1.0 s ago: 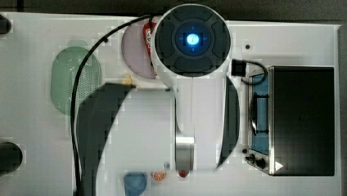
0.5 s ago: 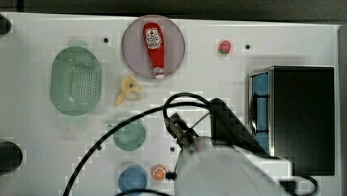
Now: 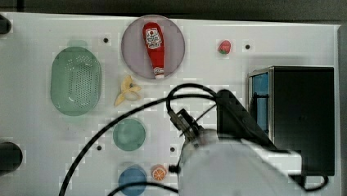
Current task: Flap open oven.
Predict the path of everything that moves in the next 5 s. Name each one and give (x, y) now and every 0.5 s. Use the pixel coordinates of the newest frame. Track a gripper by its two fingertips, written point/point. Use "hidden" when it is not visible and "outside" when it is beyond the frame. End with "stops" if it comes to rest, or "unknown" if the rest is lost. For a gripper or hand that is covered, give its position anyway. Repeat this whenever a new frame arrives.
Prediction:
blue oven door with black handle: (259, 113) (259, 113) (259, 113) (259, 113) (259, 113) (259, 113) (259, 113) (259, 113) (258, 113) (247, 113) (234, 112)
gripper: (206, 145)/(190, 126) (200, 146)/(191, 137) (231, 135)/(220, 130) (260, 131)/(250, 127) (270, 122)/(260, 119) (274, 122)/(265, 120) (269, 120)/(260, 118) (272, 120)/(262, 119) (262, 117)/(252, 116) (243, 112)/(235, 112) (220, 112)/(214, 112)

